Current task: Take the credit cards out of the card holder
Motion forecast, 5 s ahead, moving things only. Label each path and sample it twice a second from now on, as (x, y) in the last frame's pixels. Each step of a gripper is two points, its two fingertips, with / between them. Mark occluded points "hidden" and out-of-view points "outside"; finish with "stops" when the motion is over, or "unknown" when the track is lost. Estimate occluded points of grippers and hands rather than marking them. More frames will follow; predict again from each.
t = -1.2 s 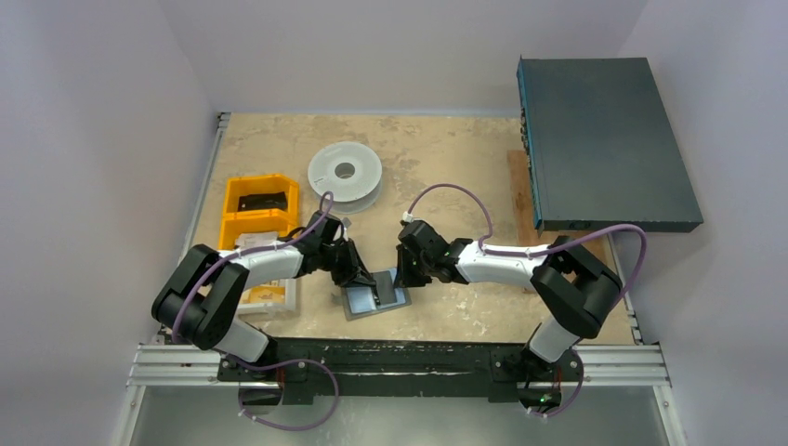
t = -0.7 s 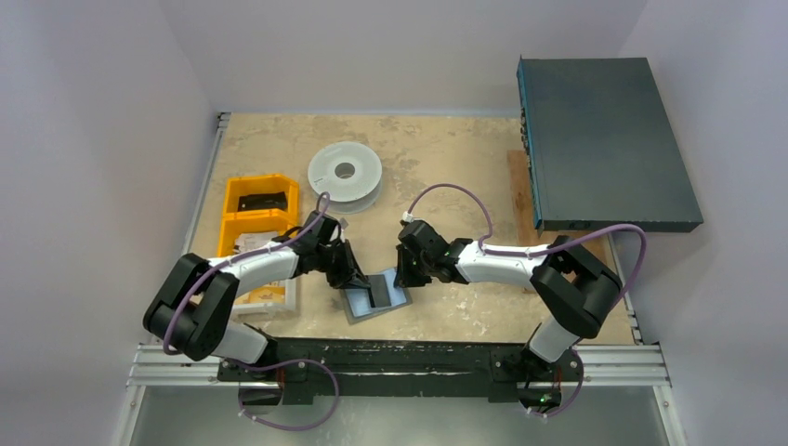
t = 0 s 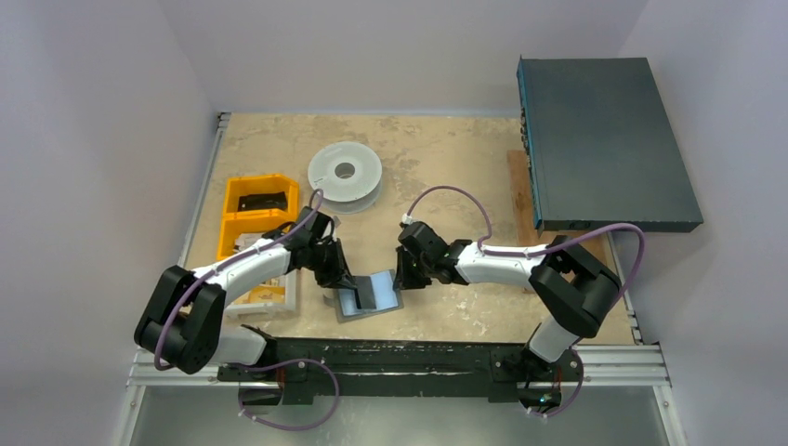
black credit card: (364, 292) (375, 290) (380, 290) (380, 290) (377, 290) (369, 290) (351, 285) (335, 259) (292, 211) (274, 204) (264, 202)
robot's left gripper: (355, 286)/(355, 286) (365, 286)/(365, 286) (370, 285)/(370, 285) (371, 284)/(371, 284) (369, 284)/(369, 284) (361, 283)/(361, 283) (345, 279)/(345, 279) (332, 253)/(332, 253) (282, 203)/(282, 203) (257, 184)/(257, 184) (251, 185)/(261, 173)
robot's right gripper: (395, 287)/(395, 287) (391, 279)/(399, 279) (392, 292)/(398, 291) (393, 292)/(397, 291) (395, 291)/(397, 290) (394, 291)/(397, 291) (394, 291)/(396, 291) (368, 263)/(389, 258) (375, 254)/(403, 247) (383, 254)/(410, 247) (382, 256)/(409, 248)

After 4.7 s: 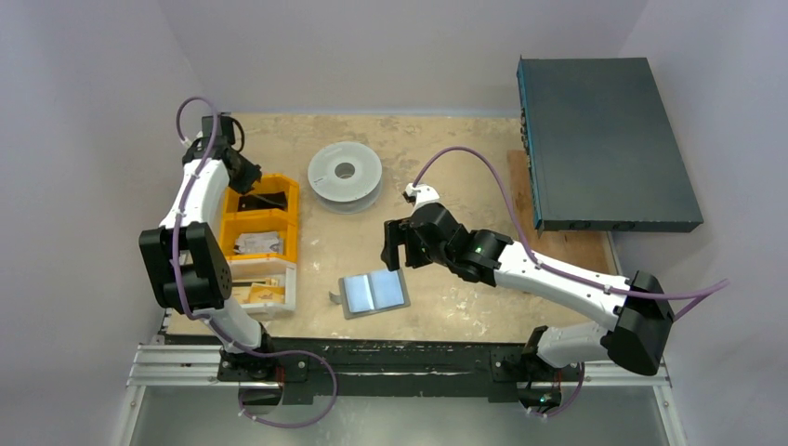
robot's left gripper: (254, 185)/(257, 181) (257, 188)/(268, 176) (325, 255)/(337, 250) (358, 286)/(360, 286) (362, 295)/(362, 295) (366, 294)/(366, 294) (357, 287)/(357, 287) (346, 296)/(346, 296) (361, 292)/(361, 292) (366, 292)/(366, 292) (348, 284)/(353, 283)
robot's right gripper: (383, 255)/(410, 247) (381, 259)/(408, 251) (388, 273)/(414, 267) (394, 284)/(418, 282) (386, 282)/(406, 283) (380, 285)/(393, 287) (390, 284)/(390, 284) (398, 280)/(398, 280) (388, 277)/(390, 277) (376, 284)/(381, 285) (372, 285)/(380, 285)

